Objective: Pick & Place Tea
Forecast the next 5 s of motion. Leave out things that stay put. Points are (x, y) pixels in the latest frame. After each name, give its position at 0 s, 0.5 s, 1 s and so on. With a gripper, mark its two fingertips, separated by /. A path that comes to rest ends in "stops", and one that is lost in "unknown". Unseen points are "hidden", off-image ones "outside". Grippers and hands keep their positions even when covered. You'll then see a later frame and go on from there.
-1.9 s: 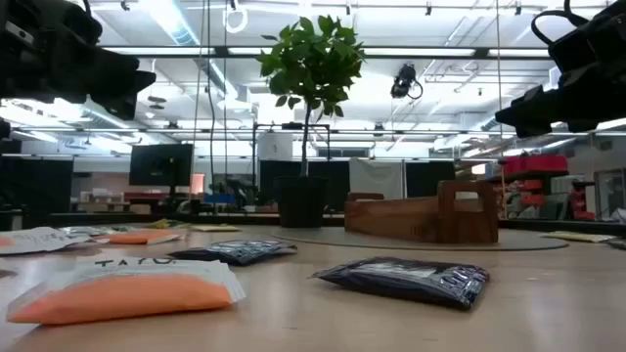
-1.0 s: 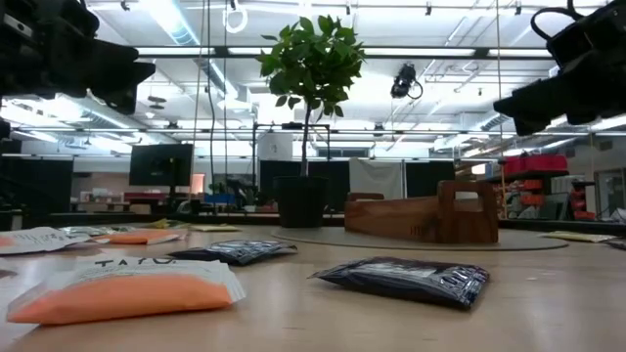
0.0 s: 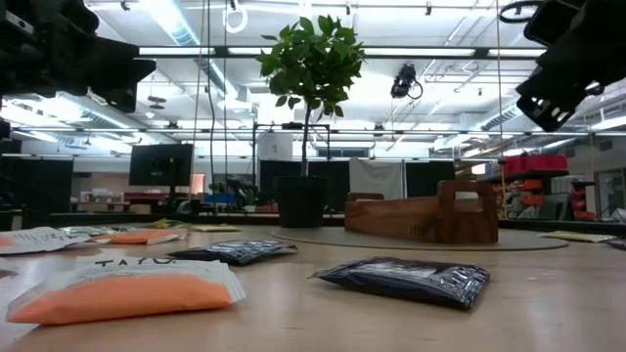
orange and white tea packet: hidden hidden hidden hidden hidden (616, 269) (616, 269) (616, 269) hidden (621, 233) (573, 164)
robot's right gripper: (542, 67)/(522, 94) outside outside outside outside outside outside outside outside outside (569, 118)/(569, 118)

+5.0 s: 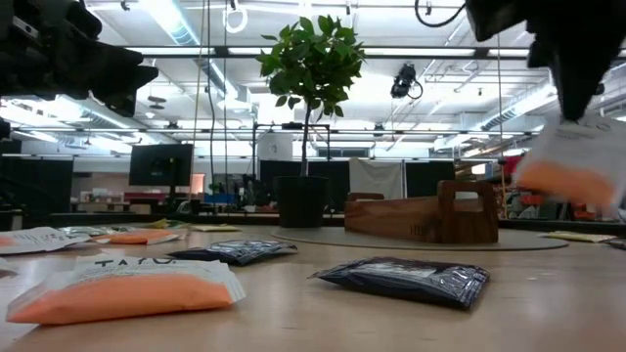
orange and white tea packet: (573, 164) (473, 123) (449, 156) (449, 179) (454, 188) (460, 199) stops
robot's left gripper: (157, 74)/(141, 61) (157, 74)/(141, 61) (157, 74)/(142, 61) (156, 77)/(141, 64) (156, 78)/(141, 66) (156, 78)/(141, 66) (156, 82)/(141, 69) (161, 88)/(149, 73) (159, 88)/(147, 69) (168, 90)/(152, 72) (185, 133)/(165, 109)
robot's right gripper: (569, 118)/(569, 118) (474, 96)/(474, 96) (454, 133)/(454, 133) (452, 151)/(452, 151) (463, 161)/(463, 161) (454, 169)/(457, 170) (449, 130)/(451, 133) (425, 83)/(423, 91) (432, 67)/(429, 74) (451, 22)/(431, 39) (454, 30)/(434, 47)

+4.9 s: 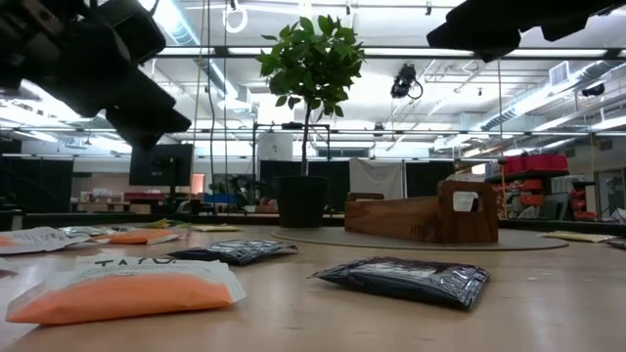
orange and white tea packet: (129, 288) (129, 288) (137, 282) (146, 278) (156, 275) (166, 271) (176, 267) (178, 268) (190, 268) (207, 264) (234, 244)
robot's left gripper: (188, 126)/(172, 105) (161, 186)/(121, 157) (150, 254)/(112, 243) (158, 243)/(118, 232) (173, 246)/(145, 240) (162, 259)/(141, 261) (188, 220)/(162, 217) (175, 233)/(157, 239) (169, 265)/(151, 274) (182, 263)/(181, 263) (215, 239)/(215, 239)
robot's right gripper: (452, 24)/(432, 41) (455, 36)/(436, 53) (455, 37)/(436, 54) (455, 37)/(436, 54) (455, 37)/(436, 55) (455, 38)/(436, 55) (455, 39)/(436, 56) (456, 42)/(437, 59) (457, 44)/(438, 61) (456, 44)/(438, 61) (443, 50)/(430, 70)

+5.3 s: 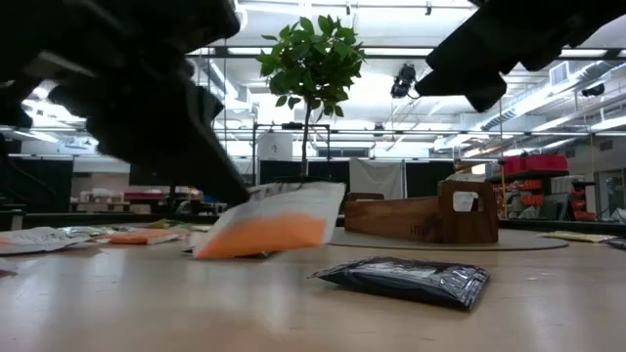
orange and white tea packet: (274, 220) (360, 167) (399, 137) (410, 136) (420, 134) (430, 133) (437, 126) (442, 162) (454, 188) (460, 200) (460, 200)
robot's left gripper: (252, 198)/(252, 198) (324, 149)/(324, 149) (359, 125)/(359, 125) (360, 129)/(360, 129) (363, 123)/(364, 123) (392, 46)/(392, 43) (321, 64)/(320, 61) (283, 79)/(282, 77) (284, 79)/(283, 76) (283, 86)/(281, 84) (250, 128)/(248, 125)
robot's right gripper: (431, 65)/(419, 90) (425, 90)/(415, 116) (410, 96)/(403, 123) (403, 108)/(397, 132) (404, 131)/(404, 132) (433, 108)/(433, 108) (448, 105)/(448, 105) (450, 154)/(450, 154) (454, 169)/(457, 169) (448, 154)/(464, 158) (447, 122)/(460, 128)

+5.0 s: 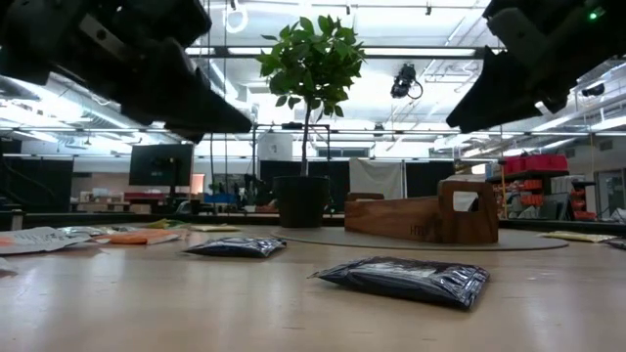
orange and white tea packet: (140, 236) (140, 236) (140, 236) (140, 236) (140, 236) (139, 236) (140, 235) (146, 234) (165, 222) (215, 182) (262, 130)
robot's left gripper: (250, 128)/(248, 125) (218, 145)/(206, 145) (220, 178)/(210, 187) (198, 154)/(175, 145) (183, 192)/(178, 185) (169, 223)/(161, 222) (174, 242)/(166, 244) (178, 238)/(177, 239) (193, 229)/(193, 229) (241, 176)/(240, 176) (288, 111)/(288, 111)
robot's right gripper: (447, 122)/(460, 128) (445, 119)/(458, 125) (445, 119)/(458, 126) (448, 130)/(461, 137) (444, 126)/(457, 133) (444, 126)/(457, 133) (443, 125)/(455, 132) (443, 125)/(455, 132) (432, 109)/(443, 120) (381, 82)/(386, 109) (356, 88)/(361, 115)

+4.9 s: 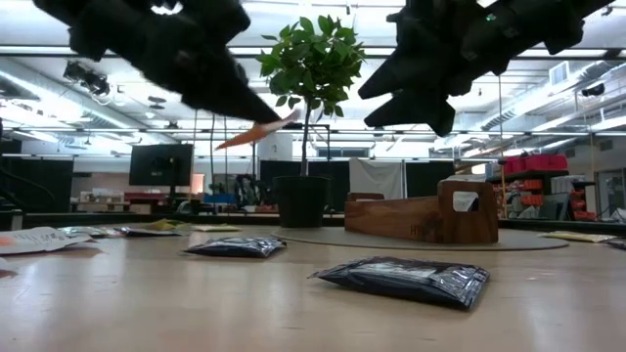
orange and white tea packet: (259, 130) (273, 128) (287, 125) (301, 127) (316, 131) (341, 134) (408, 136) (438, 159) (452, 176) (452, 188) (450, 196)
robot's left gripper: (282, 119)/(282, 119) (310, 115)/(310, 115) (306, 114)/(306, 114) (313, 101)/(313, 101) (315, 98)/(315, 98) (310, 61)/(310, 59) (259, 79)/(258, 77) (246, 88)/(245, 86) stops
robot's right gripper: (361, 95)/(367, 121) (322, 70)/(330, 99) (322, 93)/(335, 113) (322, 99)/(334, 116) (329, 107)/(329, 108) (369, 107)/(369, 107) (436, 107)/(436, 107) (460, 131)/(460, 131) (474, 152)/(474, 152) (470, 160)/(474, 160) (459, 152)/(477, 152)

